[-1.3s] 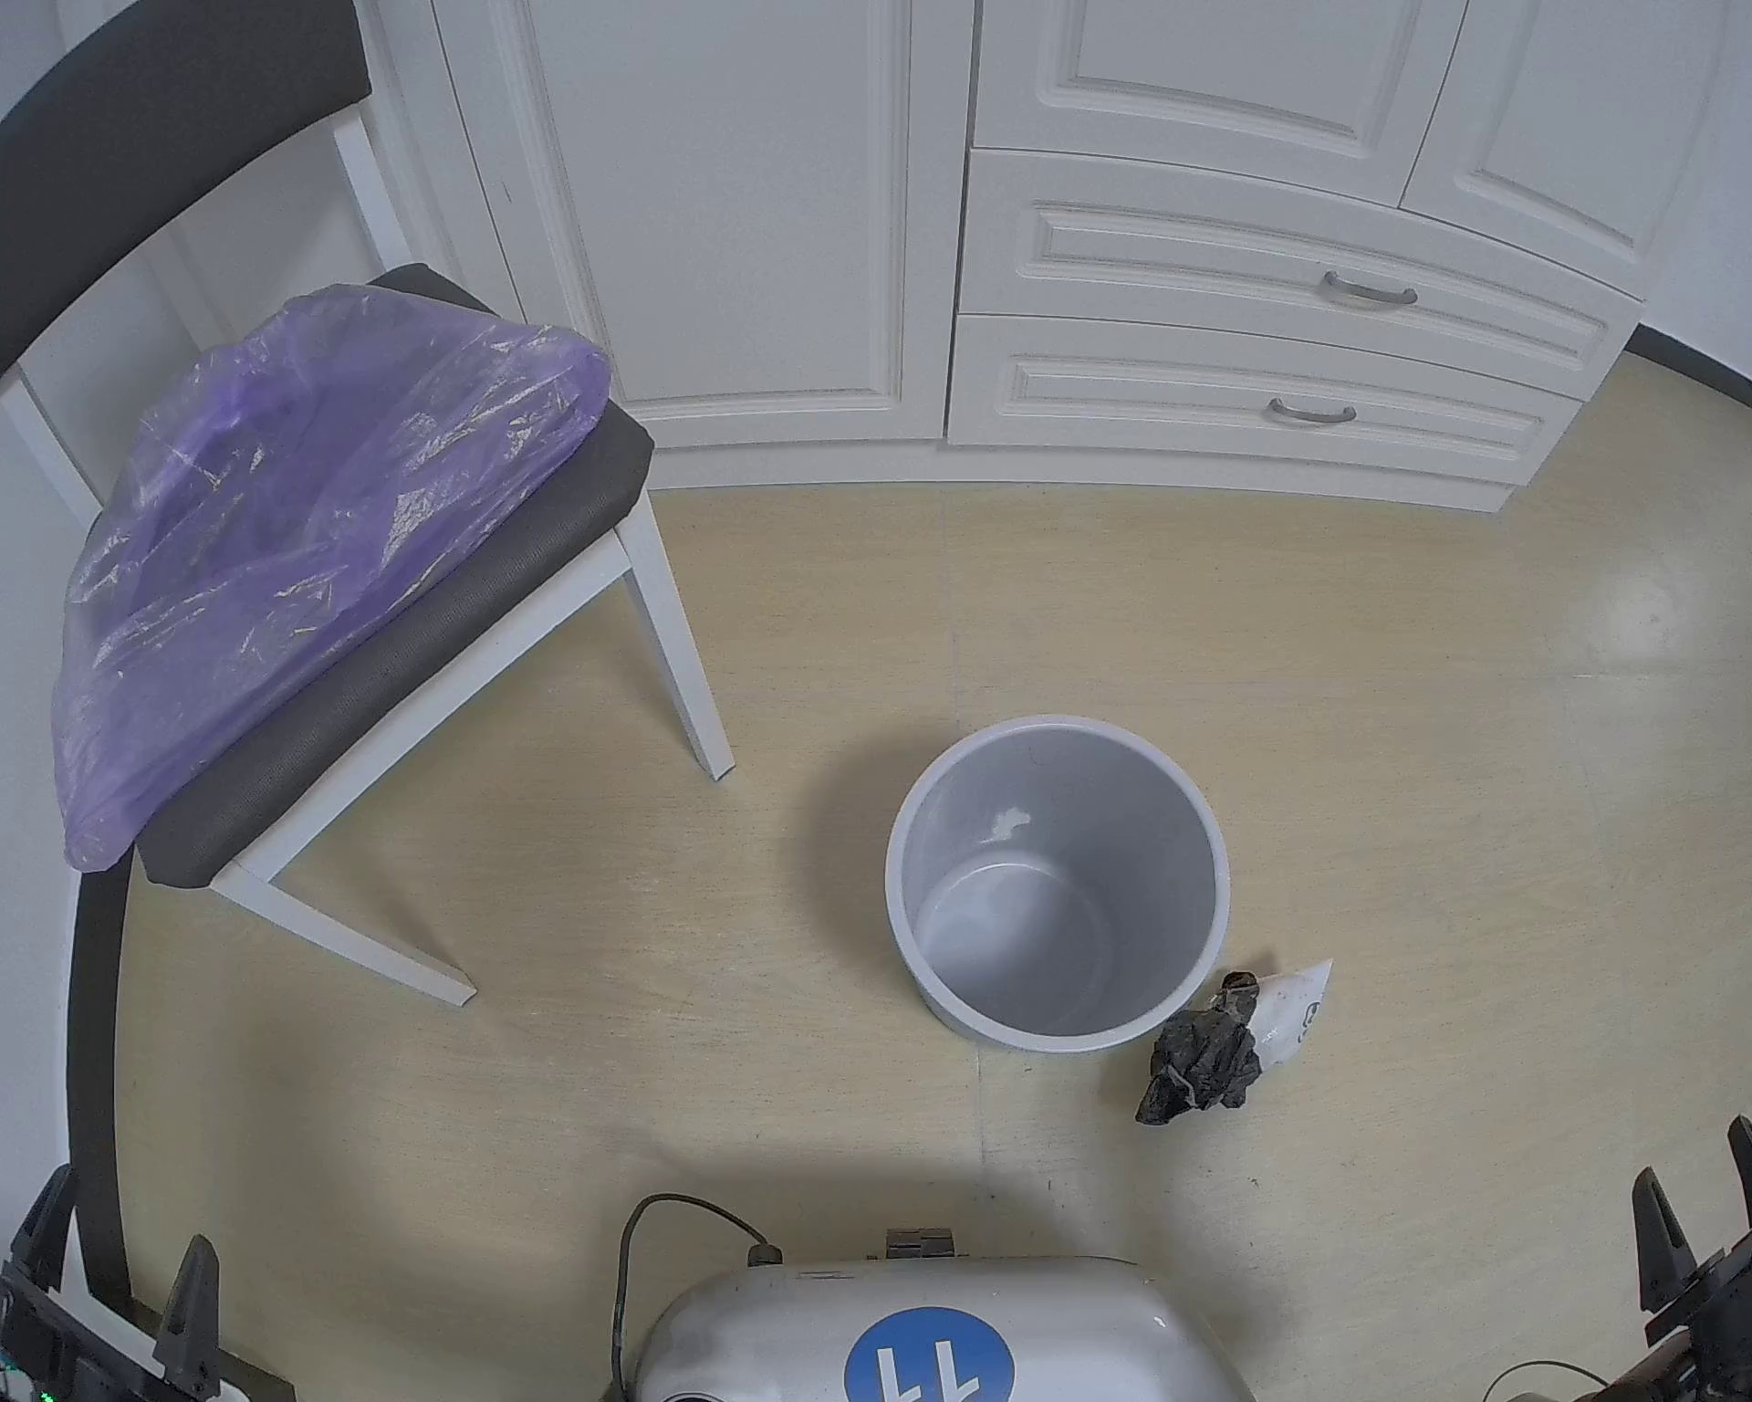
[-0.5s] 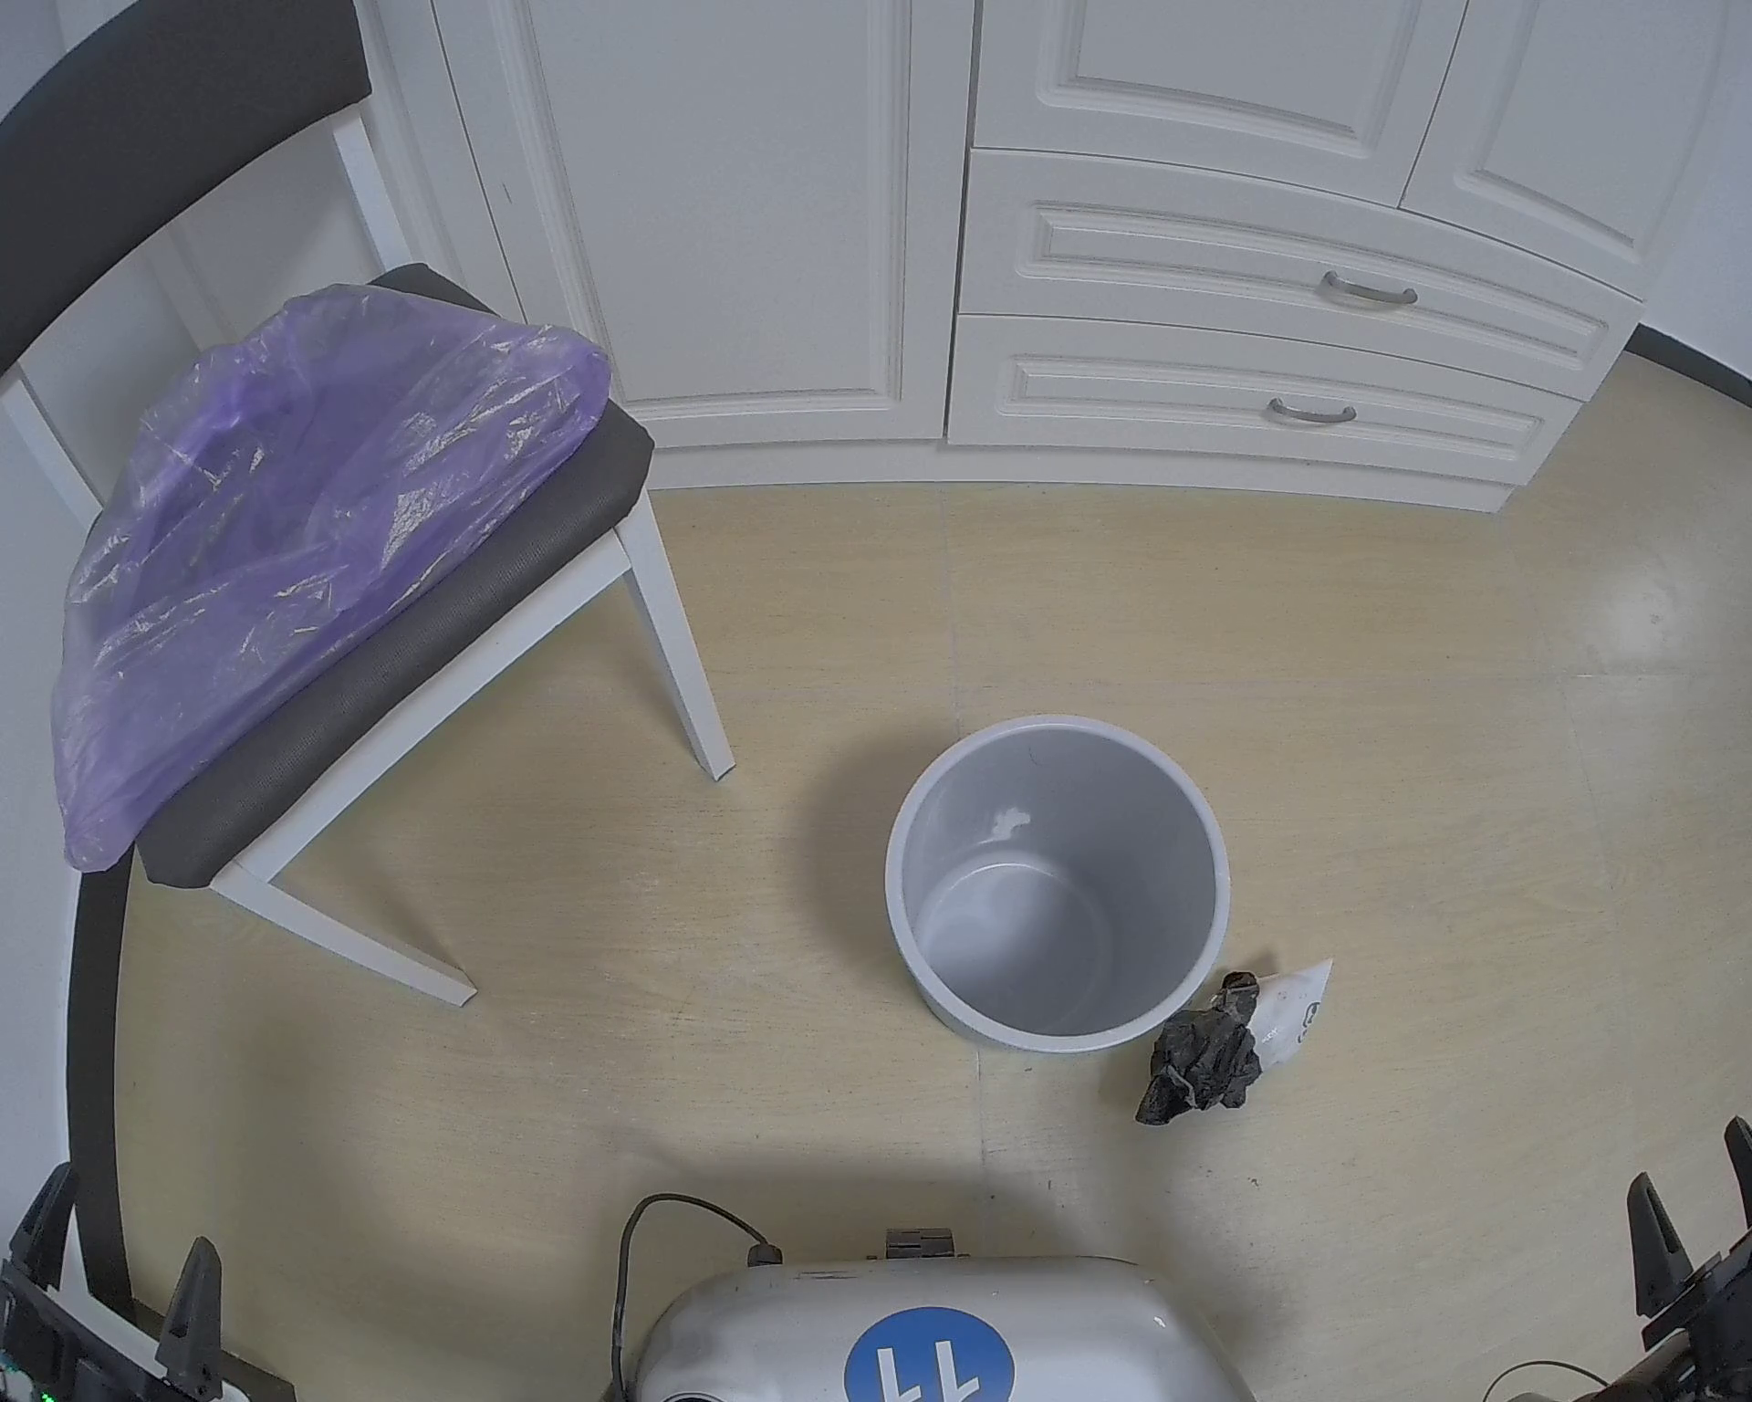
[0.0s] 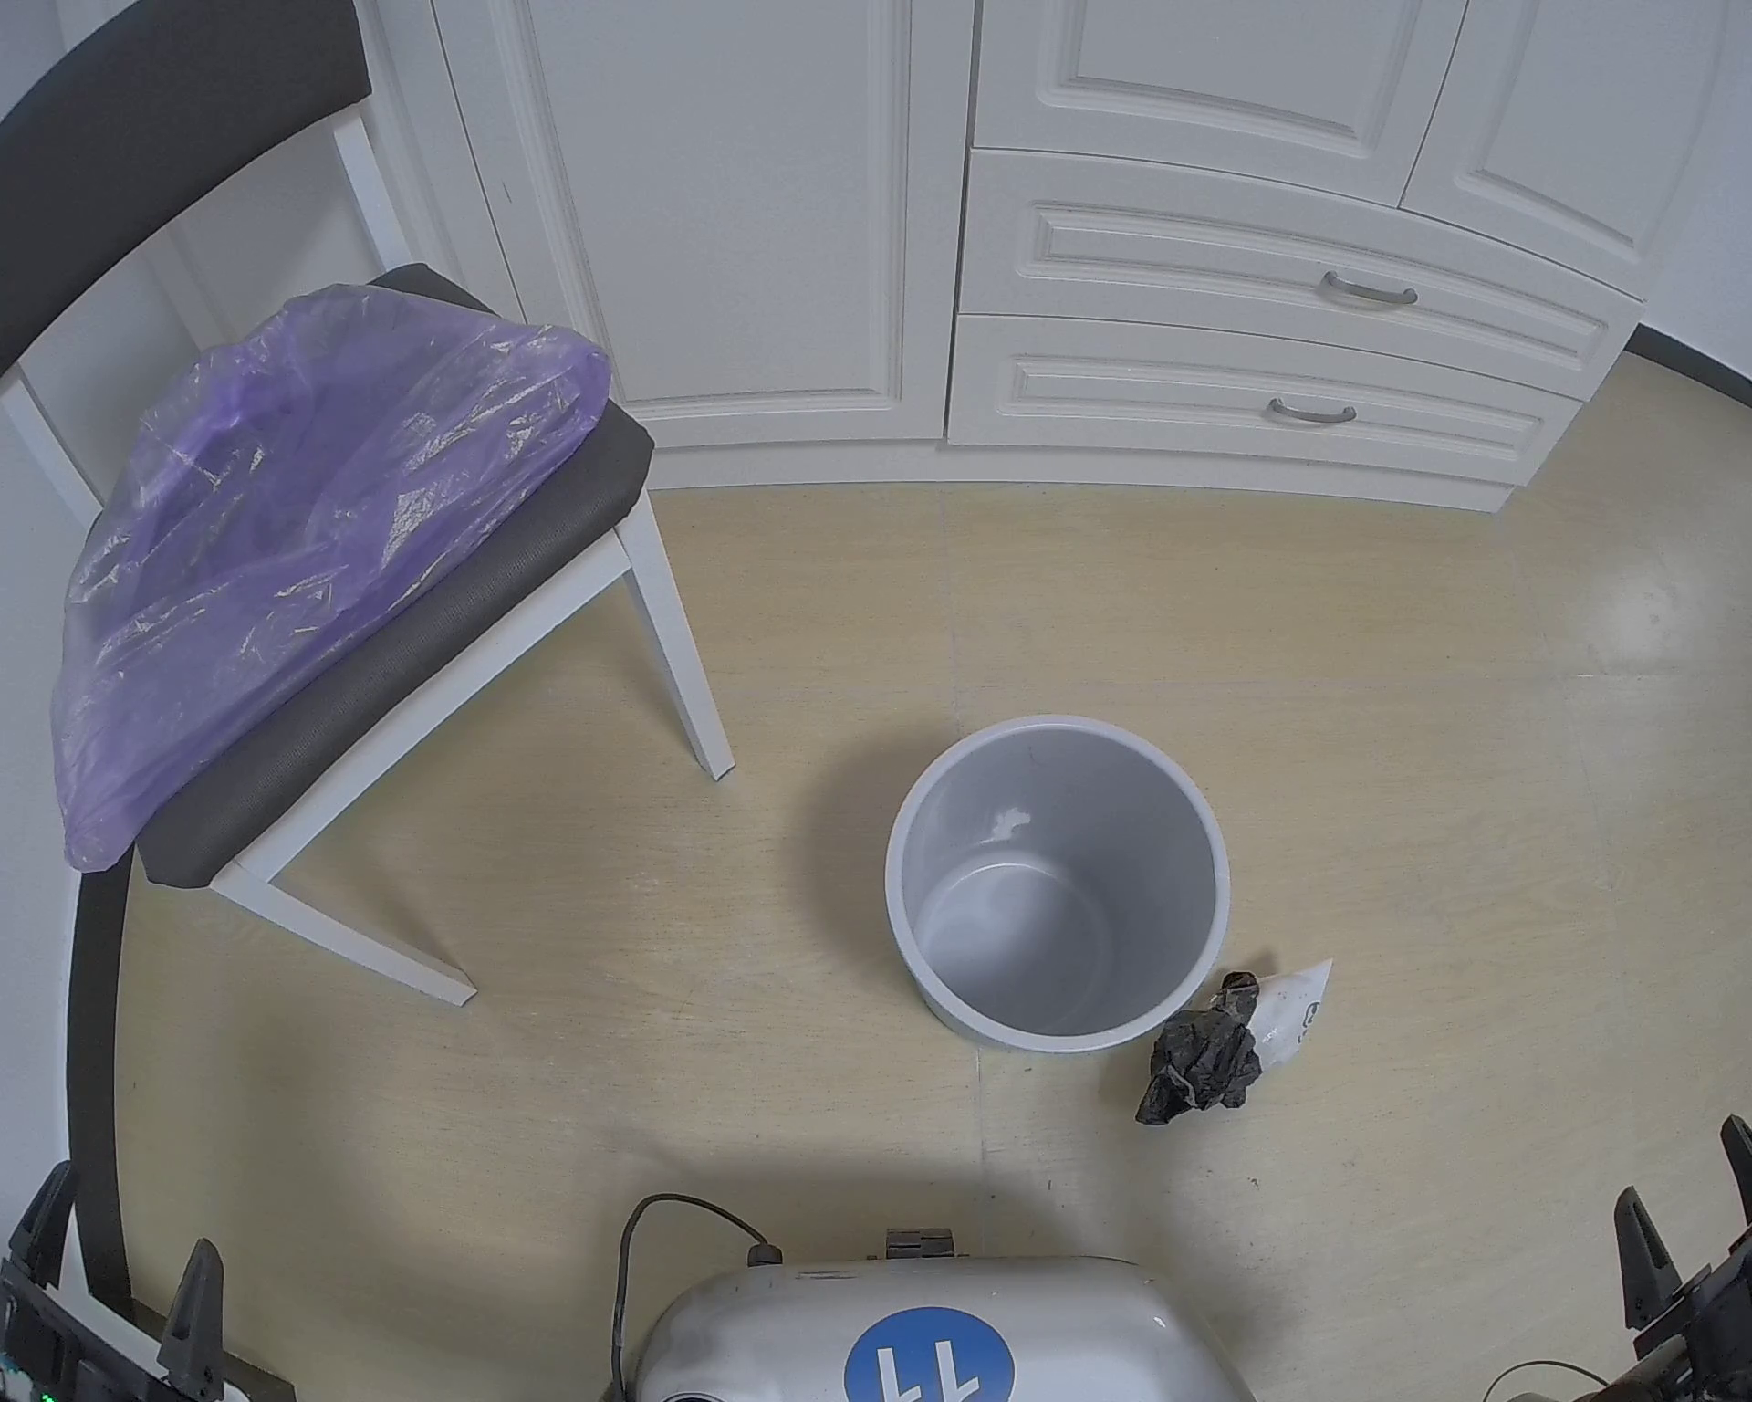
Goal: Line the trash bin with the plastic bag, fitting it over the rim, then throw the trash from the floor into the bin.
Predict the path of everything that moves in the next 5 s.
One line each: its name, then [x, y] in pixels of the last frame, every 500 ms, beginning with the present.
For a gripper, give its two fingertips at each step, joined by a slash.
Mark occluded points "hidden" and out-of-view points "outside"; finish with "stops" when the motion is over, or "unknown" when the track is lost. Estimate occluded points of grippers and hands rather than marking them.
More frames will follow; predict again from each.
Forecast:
purple plastic bag: [301, 531] [301, 531] [301, 531] [301, 531] [301, 531] [301, 531] [301, 531] [301, 531] [301, 525] [316, 507] [340, 485]
robot's left gripper: [78, 1175]/[211, 1249] [78, 1176]/[210, 1248] outside/[29, 1130] outside/[28, 965] outside/[66, 858] outside/[49, 921] outside/[77, 885] [18, 829]/[107, 836] outside/[70, 741] [39, 781]/[51, 778] [94, 744]/[99, 743]
robot's right gripper: [1628, 1195]/[1726, 1127] [1628, 1196]/[1727, 1127] [1632, 1191]/[1727, 1126] outside [1690, 829]/outside [1640, 803]/[1710, 810] [1627, 799]/[1697, 810] [1637, 784]/[1705, 798] [1651, 762]/[1715, 784] stops

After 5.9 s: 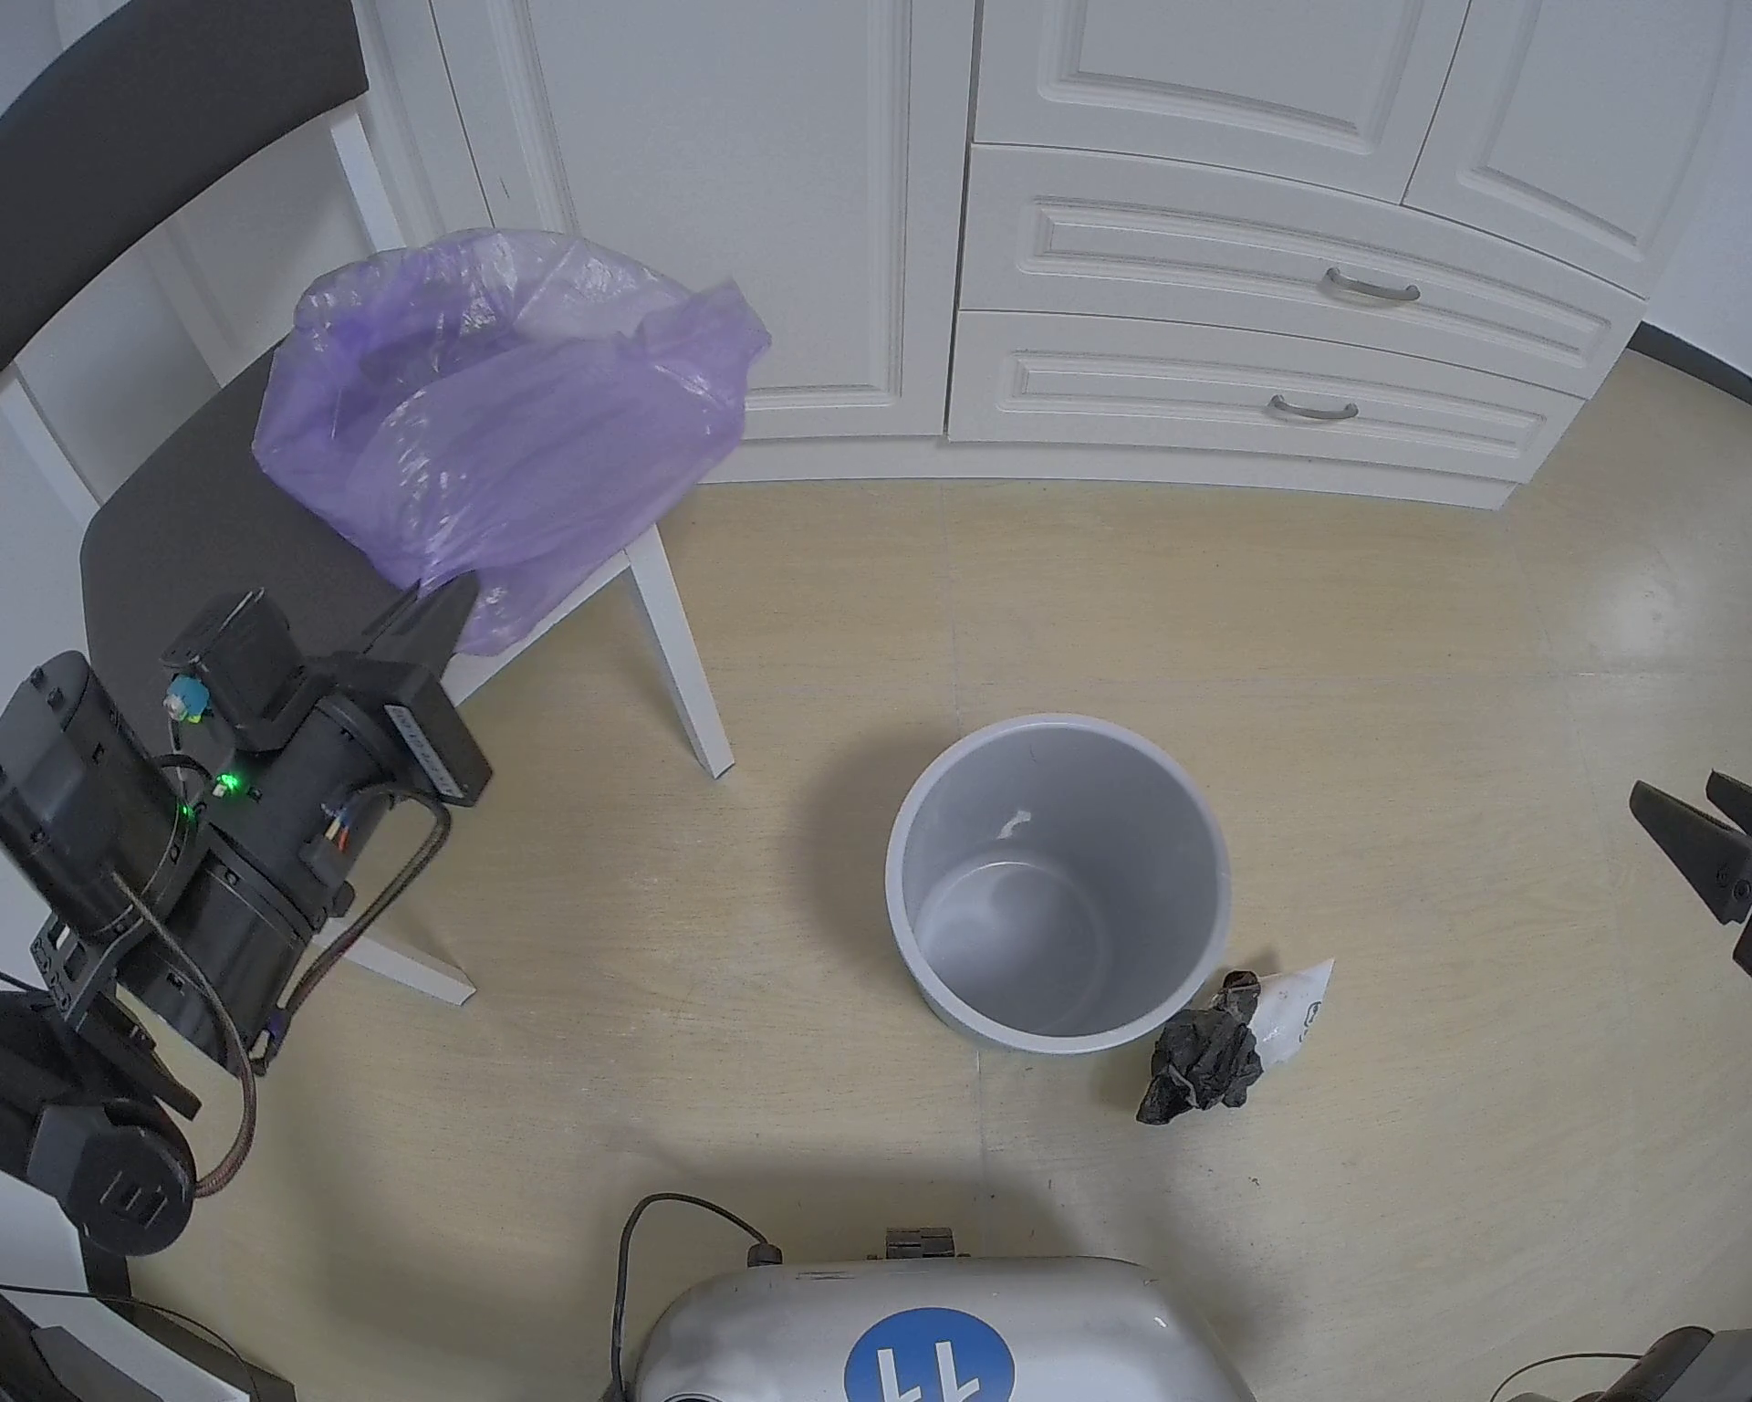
purple plastic bag: [504, 416] [677, 475] [914, 630] [895, 616] [864, 606] [833, 584] [798, 553] [792, 547] [821, 575] [883, 627] [981, 733]
robot's left gripper: [469, 580]/[478, 580] [612, 506]/[624, 506] [672, 424]/[686, 422] [714, 352]/[729, 347] [713, 305]/[729, 298] [672, 245]/[686, 236] [637, 177]/[651, 166] [639, 137]/[653, 124] [675, 170]/[690, 157] [723, 239]/[741, 229] [834, 619]/[850, 622]
robot's right gripper: [1640, 794]/[1712, 784] [1555, 869]/[1638, 825] [1465, 951]/[1560, 884] [1370, 1024]/[1476, 951] [1193, 963]/[1322, 934] [1099, 926]/[1228, 938] [1066, 850]/[1162, 899] [1054, 910]/[1143, 959] [1069, 890]/[1149, 939] [1133, 899]/[1139, 901] [1258, 846]/[1264, 847]

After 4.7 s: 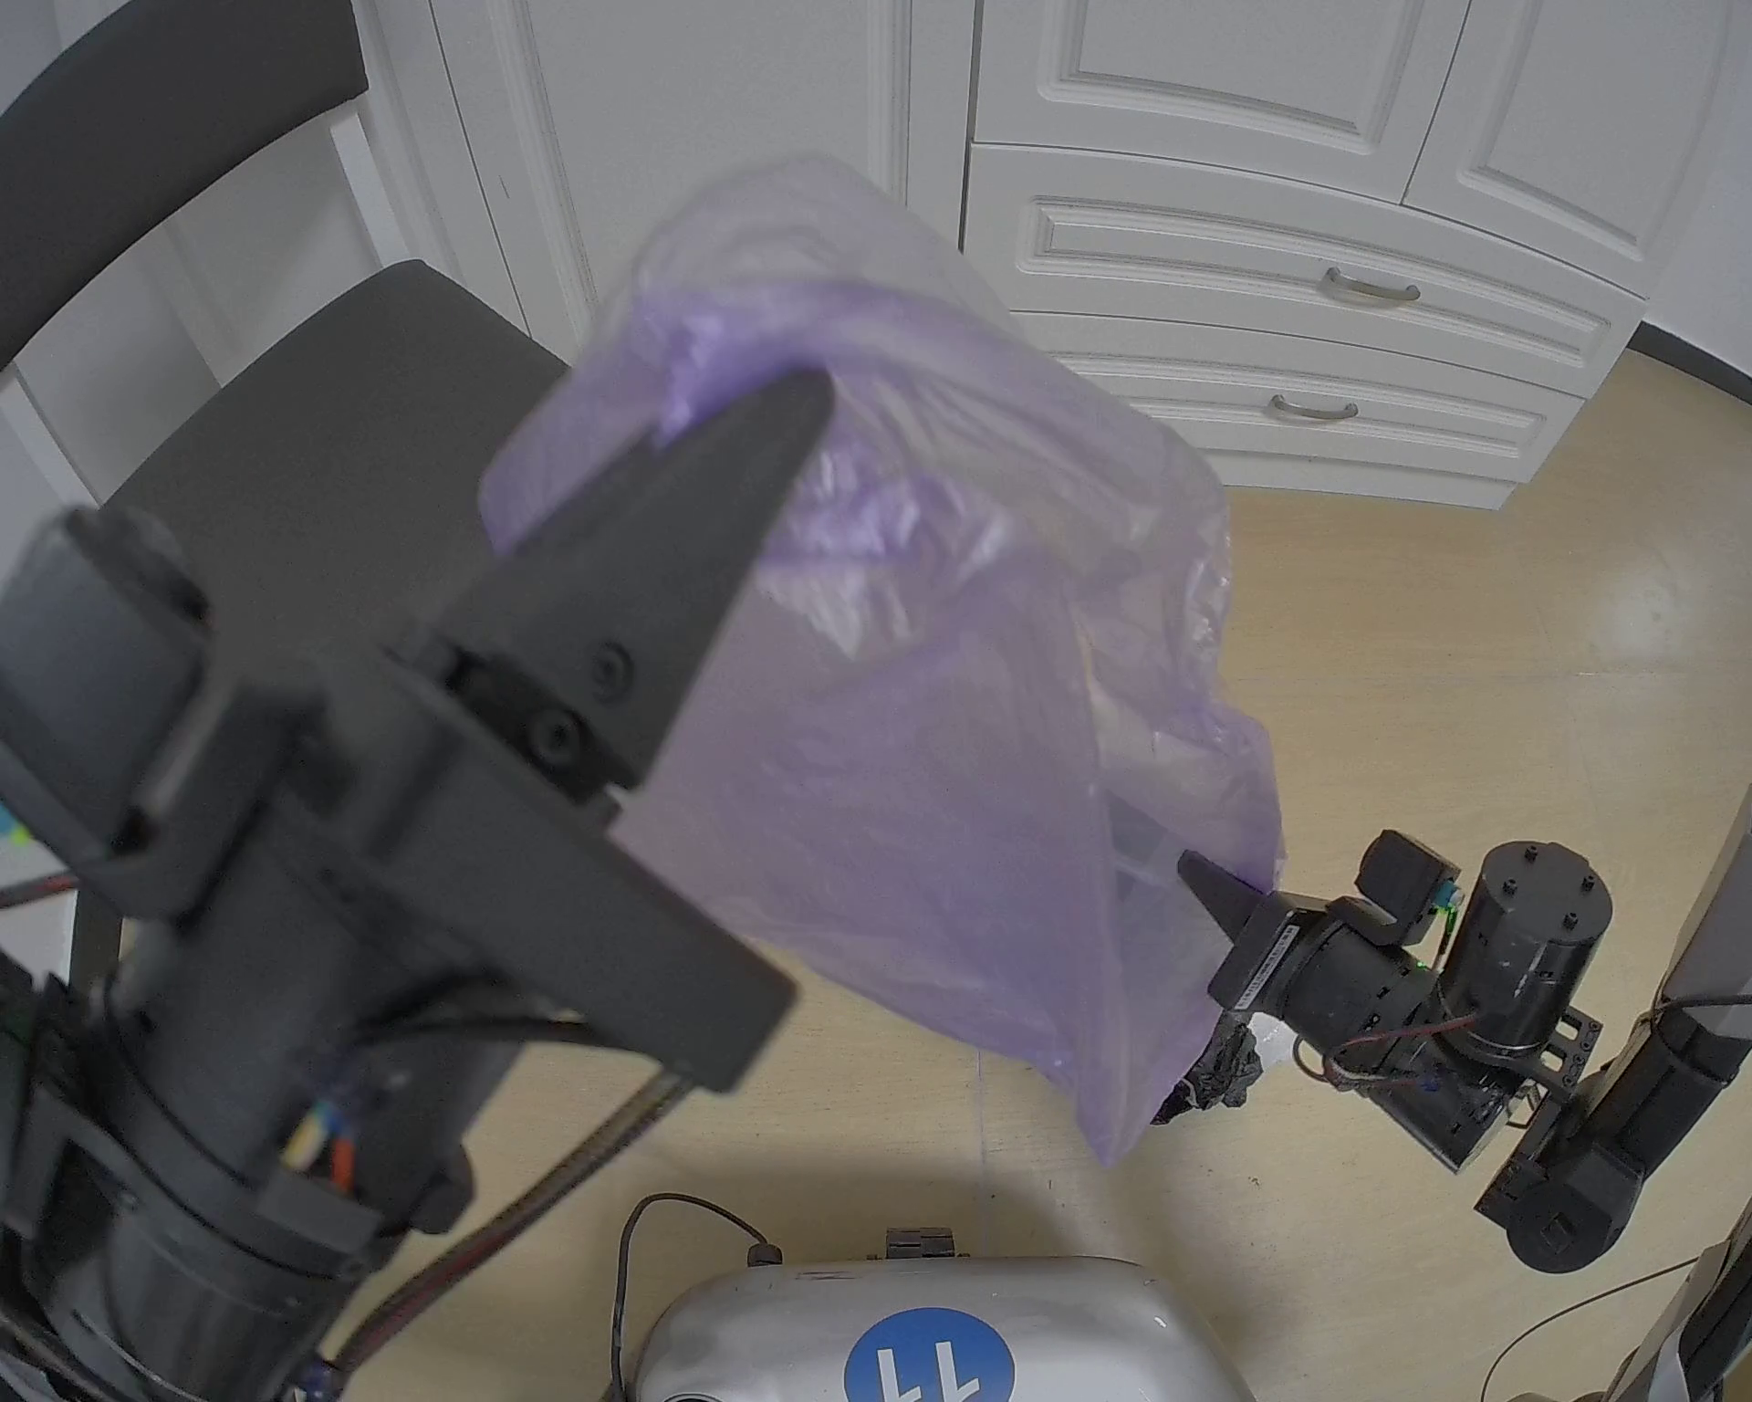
purple plastic bag: [917, 654] [1024, 786] [1147, 772] [1211, 780] [1187, 819] [1194, 839] [1207, 854] [1217, 861] [1209, 896] [1205, 921] [1208, 930]
robot's left gripper: [809, 405]/[827, 402] [822, 658]/[836, 660] [780, 691]/[792, 692] [736, 708]/[746, 709] [703, 696]/[714, 696] [707, 694]/[717, 695] [770, 695]/[781, 696] [861, 652]/[874, 652] [971, 726]/[984, 728] [985, 770]/[998, 773] [1006, 805]/[1018, 807]
robot's right gripper: [1185, 864]/[1191, 865] [1317, 851]/[1323, 852] [1544, 741]/[1549, 741] [1592, 803]/[1598, 801] [1590, 870]/[1596, 867] [1588, 881]/[1594, 878] [1590, 841]/[1596, 838] [1518, 792]/[1524, 789] [1400, 847]/[1406, 843] [1370, 870]/[1377, 867] [1349, 831]/[1356, 829]

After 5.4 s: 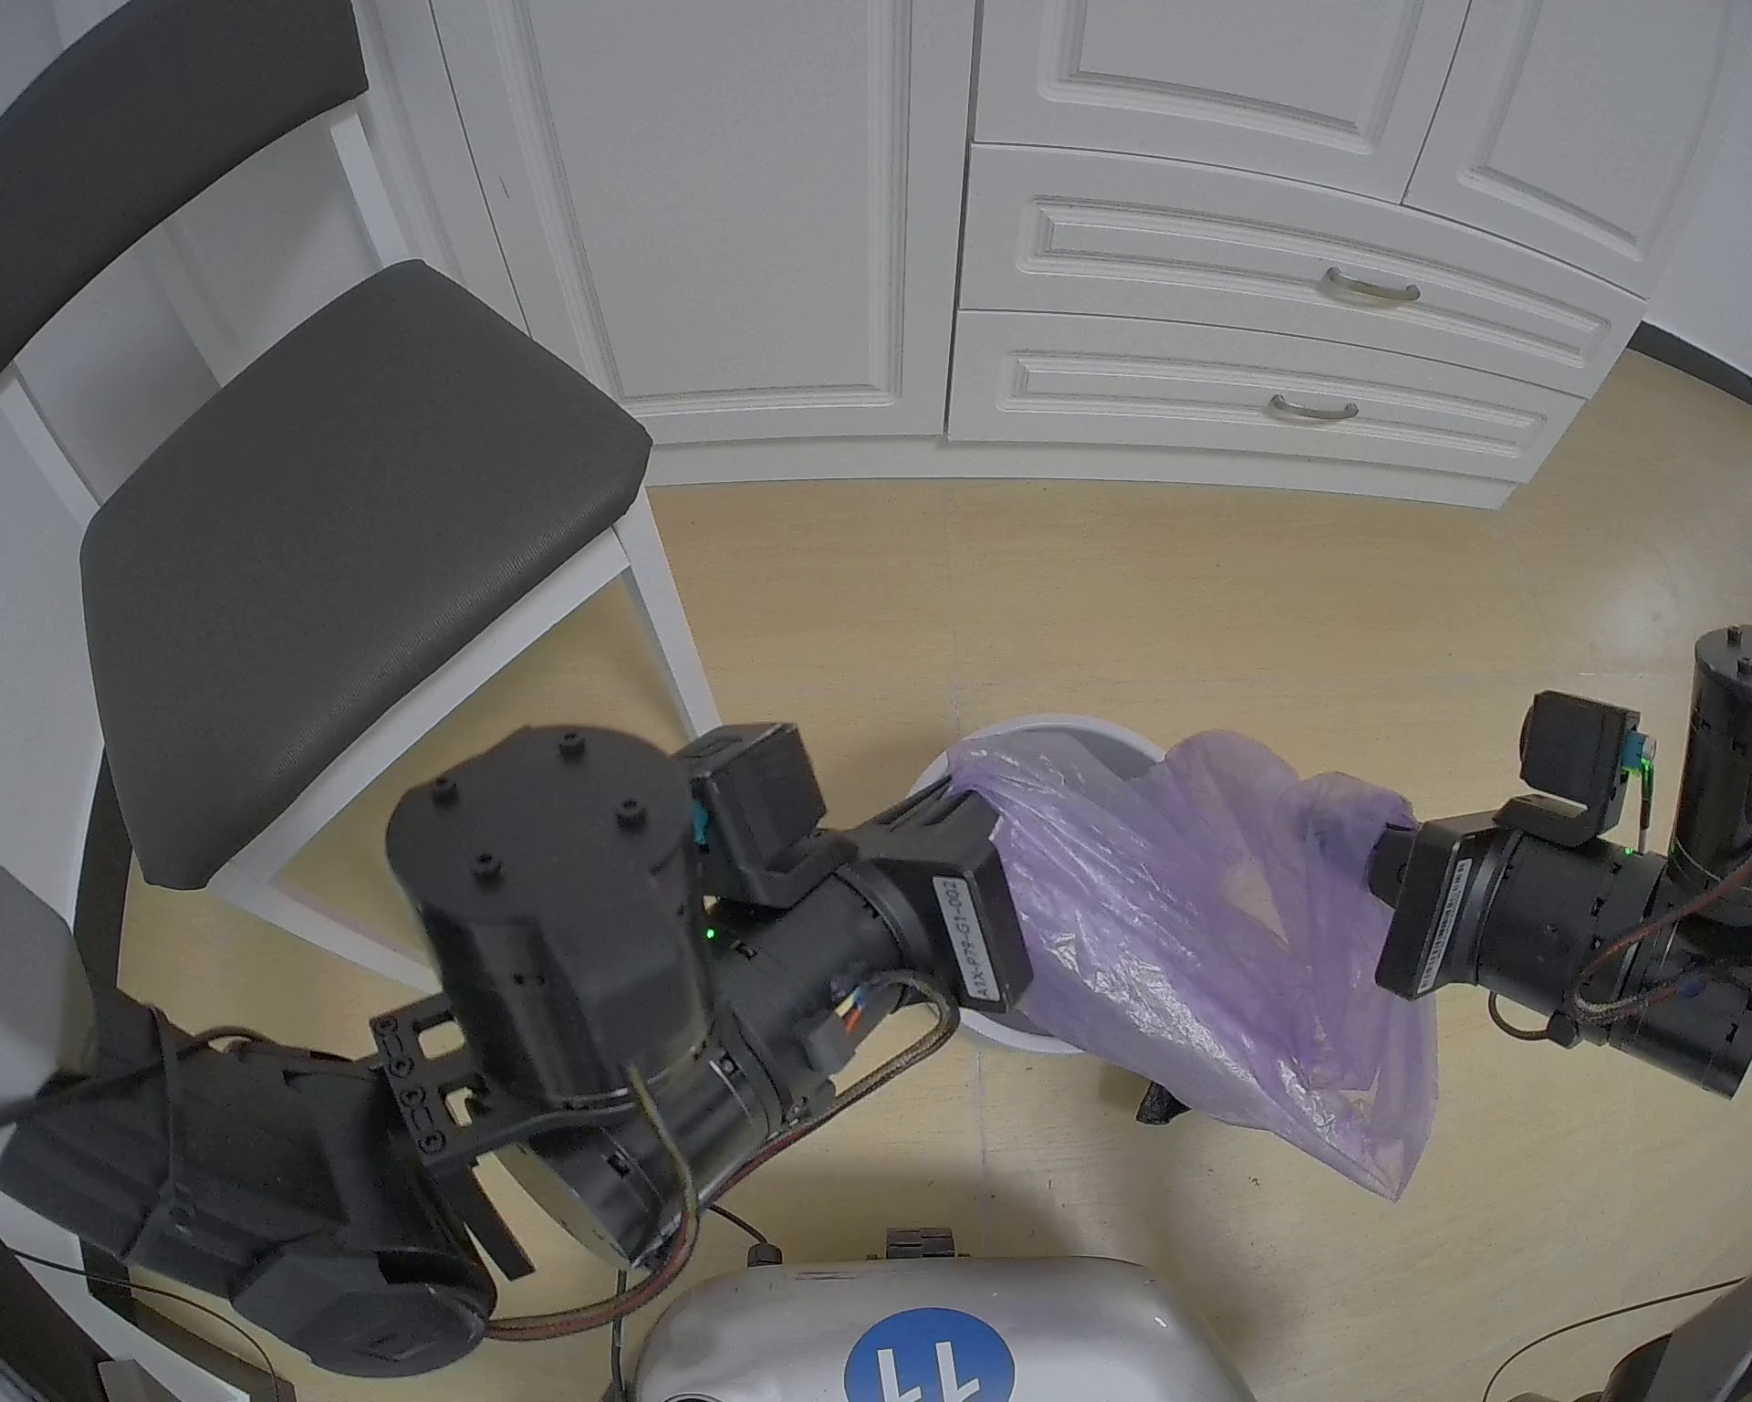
purple plastic bag: [1210, 937] [1193, 950] [1169, 968] [1137, 984] [1116, 978] [1095, 972] [1073, 953] [1061, 939] [1085, 942] [1114, 944] [1107, 945]
robot's left gripper: [984, 793]/[996, 793] [963, 770]/[974, 767] [958, 748]/[970, 744] [956, 760]/[967, 756] [943, 755]/[954, 751] [927, 750]/[937, 746] [924, 747]/[934, 743] [899, 728]/[910, 723] [950, 748]/[959, 743] [1032, 774]/[1039, 770] [1031, 821]/[1038, 817]
robot's right gripper: [1305, 824]/[1312, 823] [1271, 850]/[1278, 850] [1258, 853]/[1266, 854] [1228, 912]/[1235, 912] [1179, 895]/[1187, 896] [1165, 902]/[1173, 903] [1148, 869]/[1156, 871] [1124, 876]/[1132, 878] [1146, 833]/[1152, 836] [1182, 819]/[1188, 822] [1176, 804]/[1182, 807]

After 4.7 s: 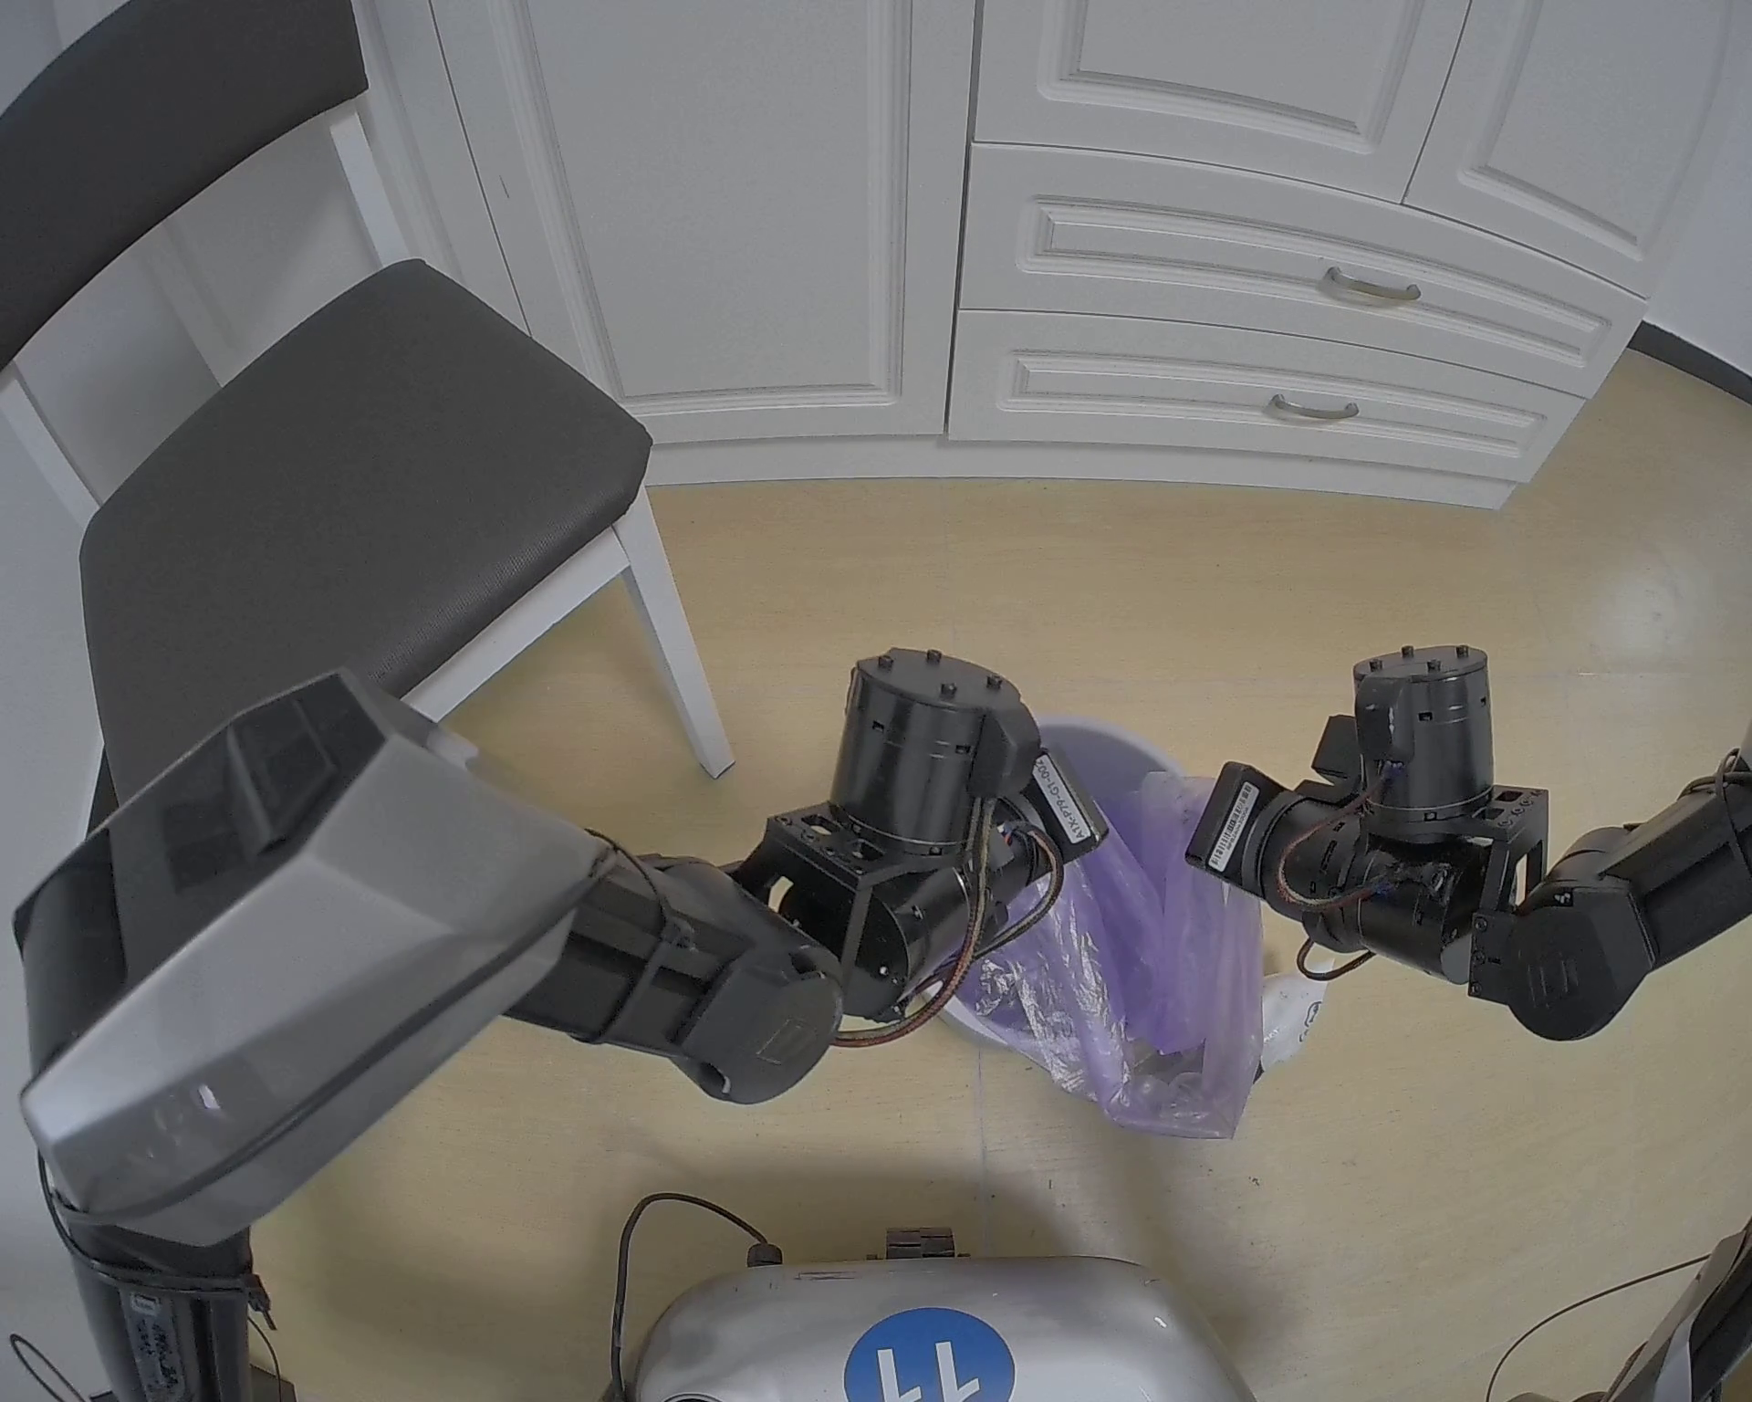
purple plastic bag: [1122, 945] [1097, 945] [1072, 948] [1069, 950] [1078, 951] [1090, 957] [1091, 960] [1090, 962] [1088, 965] [1082, 971] [1076, 978]
robot's left gripper: [1048, 805]/[1055, 801] [991, 812]/[998, 808] [935, 802]/[942, 798] [929, 814]/[935, 809] [906, 816]/[913, 812] [888, 835]/[896, 832] [873, 840]/[881, 837] [824, 813]/[832, 812] [811, 897]/[819, 900] [811, 956]/[818, 959] [809, 920]/[817, 922]
robot's right gripper: [1185, 822]/[1191, 825] [1169, 808]/[1175, 811] [1099, 832]/[1104, 836] [1116, 840]/[1121, 844] [1157, 842]/[1162, 844] [1216, 850]/[1222, 852] [1252, 866]/[1258, 867] [1315, 859]/[1321, 859] [1333, 889]/[1340, 887] [1326, 944]/[1333, 941] [1295, 952]/[1301, 950]

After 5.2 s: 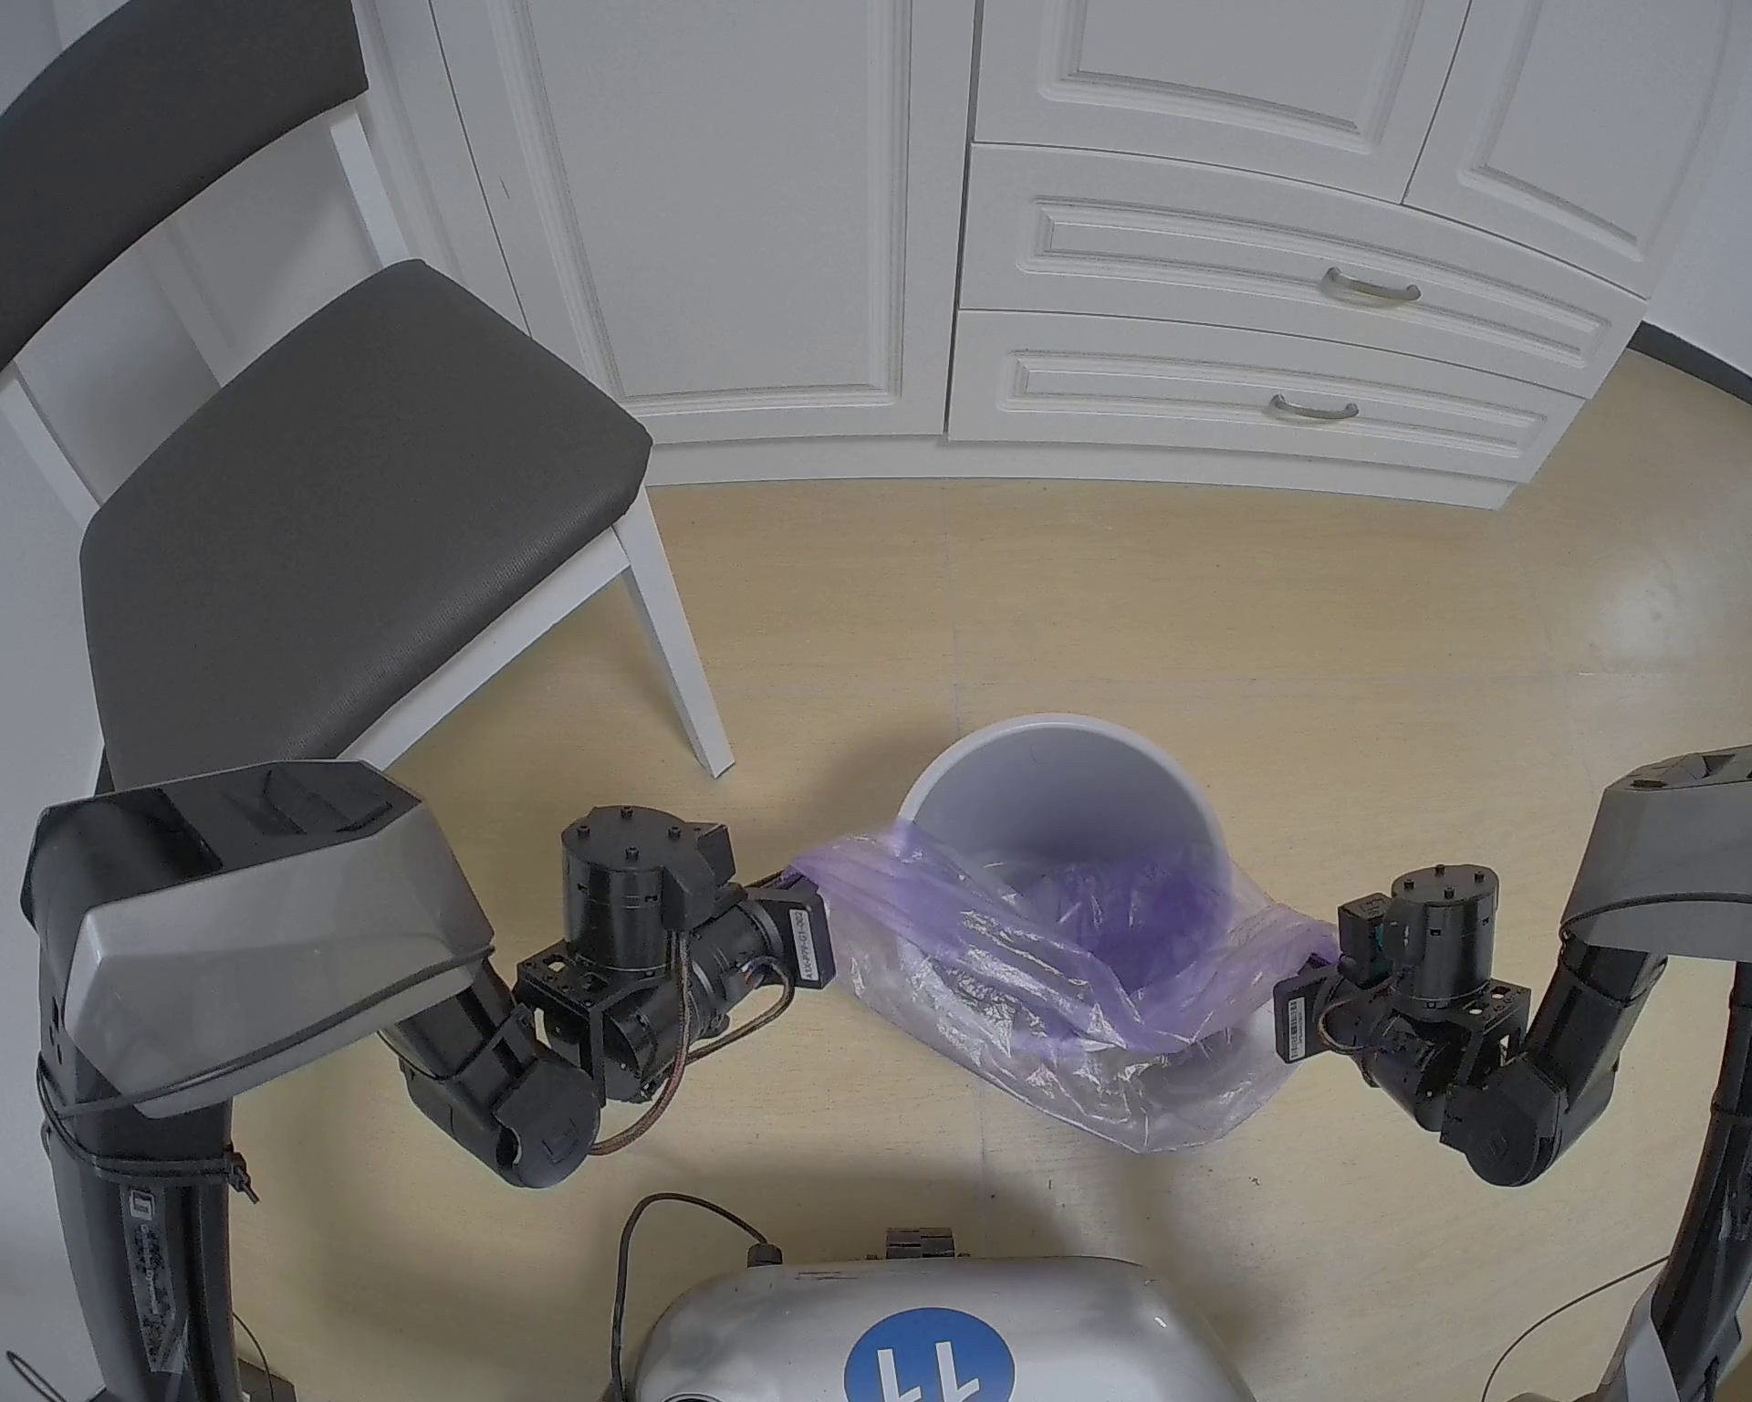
robot's left gripper: [805, 883]/[812, 883] [806, 890]/[813, 890] [812, 897]/[819, 898] [814, 891]/[821, 891] [812, 891]/[820, 892] [803, 891]/[810, 891] [811, 896]/[819, 897] [848, 903]/[856, 903] [782, 918]/[868, 925] [754, 910]/[890, 921] [753, 907]/[890, 920]
robot's right gripper: [1303, 958]/[1309, 956] [1299, 976]/[1305, 974] [1252, 1003]/[1360, 961] [1258, 1007]/[1361, 949] [1297, 1002]/[1378, 935] [1323, 1036]/[1366, 960] [1319, 952]/[1409, 891] [1186, 1052]/[1300, 949] [1169, 1153]/[1272, 1040] [1164, 1120]/[1270, 1013] [1131, 1050]/[1236, 940]

